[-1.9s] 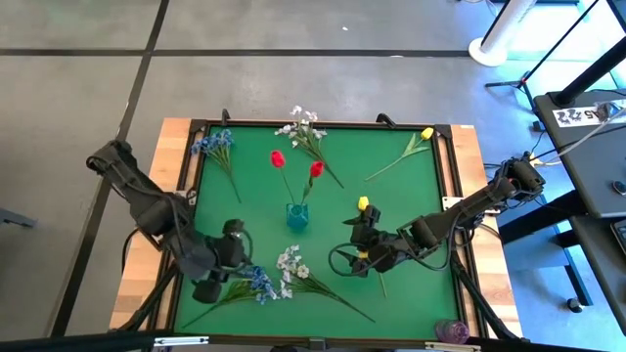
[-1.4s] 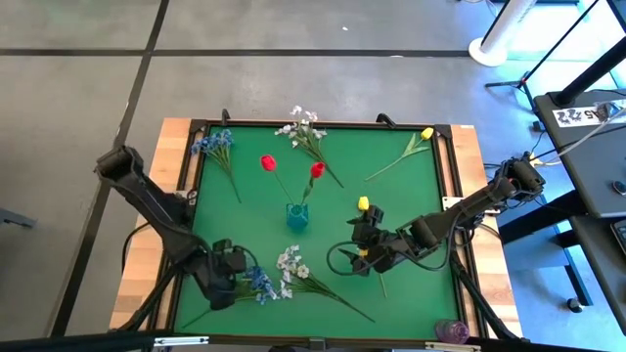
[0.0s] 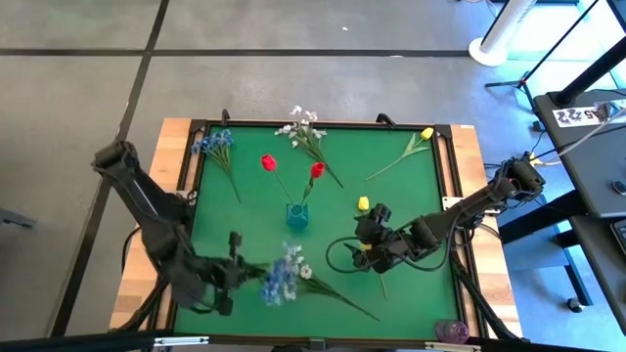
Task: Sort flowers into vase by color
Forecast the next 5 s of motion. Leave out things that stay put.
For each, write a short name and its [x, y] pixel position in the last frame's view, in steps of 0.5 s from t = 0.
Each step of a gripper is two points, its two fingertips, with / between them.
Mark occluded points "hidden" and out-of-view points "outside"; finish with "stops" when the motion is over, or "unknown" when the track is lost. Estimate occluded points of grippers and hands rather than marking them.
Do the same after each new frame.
blue flower bunch: [273, 278] [275, 226] [280, 189] [290, 182] [301, 192] [304, 197] stops
robot's left gripper: [265, 274]/[265, 274] [280, 227]/[280, 228] [285, 193]/[285, 194] [293, 185]/[293, 186] [300, 192]/[301, 195] [302, 197]/[304, 207] [294, 196]/[296, 209] [293, 199]/[294, 212] [283, 200]/[283, 216] [248, 189]/[252, 203] [230, 162]/[241, 167]

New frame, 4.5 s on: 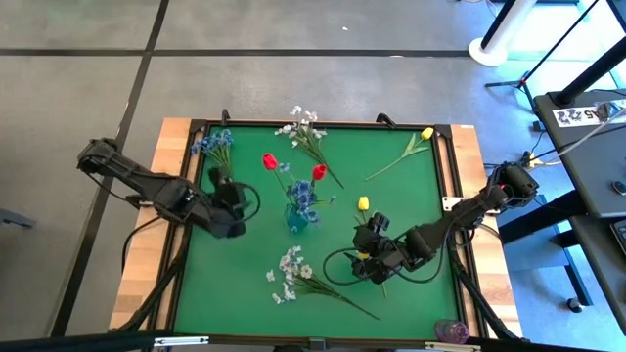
blue flower bunch: [218, 154] [218, 154] [218, 154] [233, 162] [250, 177] [255, 196] [239, 205] [239, 219] [280, 205] [304, 187] [310, 187]
robot's left gripper: [248, 189]/[252, 203] [230, 162]/[241, 167] [218, 154]/[230, 153] [220, 161]/[228, 160] [257, 188]/[258, 188] [256, 208]/[256, 208] [239, 217]/[239, 217] [249, 232]/[249, 233] [289, 213]/[289, 214] [308, 196]/[308, 197] [310, 197]/[310, 198]

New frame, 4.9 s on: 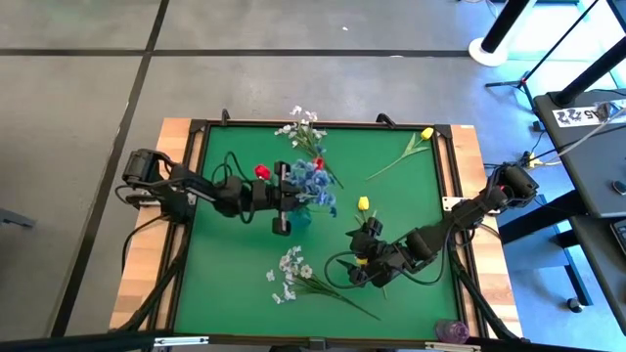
blue flower bunch: [311, 186] [308, 193] [312, 199] [313, 203] [314, 205] stops
yellow tulip: [370, 233] [370, 233] [370, 233] [370, 233] [370, 233] [370, 232] [374, 225] [386, 220] [414, 227] [465, 228] [487, 245]
robot's left gripper: [311, 194]/[311, 195] [309, 202]/[309, 205] [306, 200]/[305, 213] [291, 203]/[289, 216] [283, 193]/[278, 208] [257, 175]/[248, 187] [266, 197]/[256, 209] [272, 207]/[263, 220] [272, 209]/[264, 223] stops
robot's right gripper: [337, 260]/[347, 235] [338, 261]/[347, 236] [343, 259]/[353, 235] [353, 236]/[369, 219] [359, 223]/[373, 212] [361, 219]/[371, 212] [367, 219]/[368, 219] [380, 214]/[380, 214] [406, 239]/[406, 239] [462, 235]/[462, 235] [483, 257]/[483, 257]

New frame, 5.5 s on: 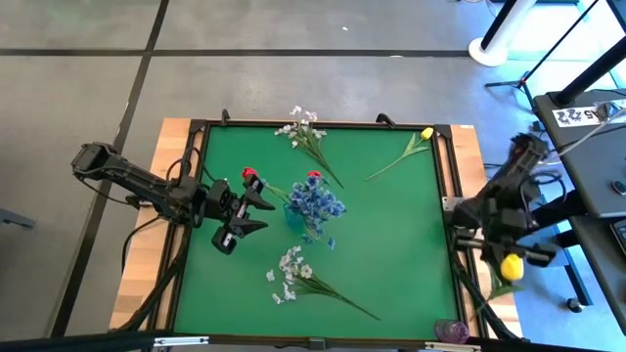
yellow tulip: [504, 279] [499, 297] [490, 311] [473, 311] [468, 313] stops
yellow tulip: [409, 150] [409, 150] [409, 150] [409, 150] [409, 150] [409, 150] [409, 150] [409, 150] [409, 150] [402, 155] [394, 163]
robot's left gripper: [273, 210]/[266, 225] [272, 209]/[265, 224] [271, 214]/[263, 229] [271, 214]/[263, 229] [276, 205]/[270, 219] [281, 204]/[277, 219] [281, 205]/[278, 219] [284, 208]/[281, 222] stops
robot's right gripper: [509, 285]/[509, 285] [506, 307]/[506, 307] [497, 320]/[492, 318] [486, 306]/[465, 295] [441, 232]/[437, 216] [418, 180]/[428, 170] [402, 144]/[415, 142] [396, 158]/[408, 161] [388, 162]/[398, 168] [392, 165]/[396, 166] [387, 193]/[389, 192]

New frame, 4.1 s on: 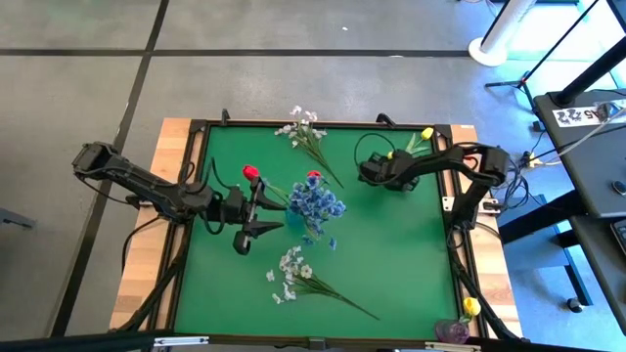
yellow tulip: [409, 150] [401, 157] [393, 164] [384, 171] [384, 169] [359, 161] [349, 164] [384, 184] [441, 200] [498, 215] [511, 236]
robot's left gripper: [286, 210]/[282, 225] [286, 210]/[282, 225] [286, 212]/[283, 226] [286, 211]/[283, 226] [280, 208]/[276, 222] [249, 198]/[245, 212] stops
robot's right gripper: [388, 162]/[398, 168] [393, 166]/[395, 166] [385, 200]/[387, 200] [384, 178]/[396, 177] [381, 163]/[388, 163] [369, 159]/[369, 159] [339, 174]/[339, 174] [392, 194]/[392, 194] [449, 206]/[449, 206] [496, 225]/[496, 225] [501, 235]/[501, 235]

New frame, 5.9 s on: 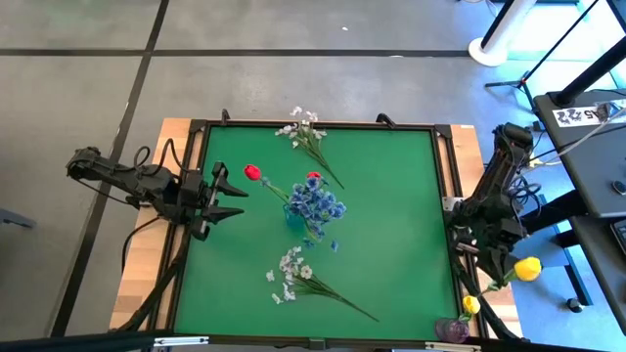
yellow tulip: [513, 277] [517, 297] [519, 301] [523, 301] [522, 315] [512, 333] [498, 344] [485, 347] [477, 346] stops
robot's right gripper: [503, 287]/[503, 287] [504, 305]/[504, 305] [504, 313]/[504, 313] [517, 303]/[517, 303] [510, 330]/[510, 330] [500, 343]/[500, 343] [503, 343]/[491, 340] [509, 317]/[494, 313] [436, 258]/[429, 248] [364, 213]/[364, 204] [345, 145]/[349, 139]

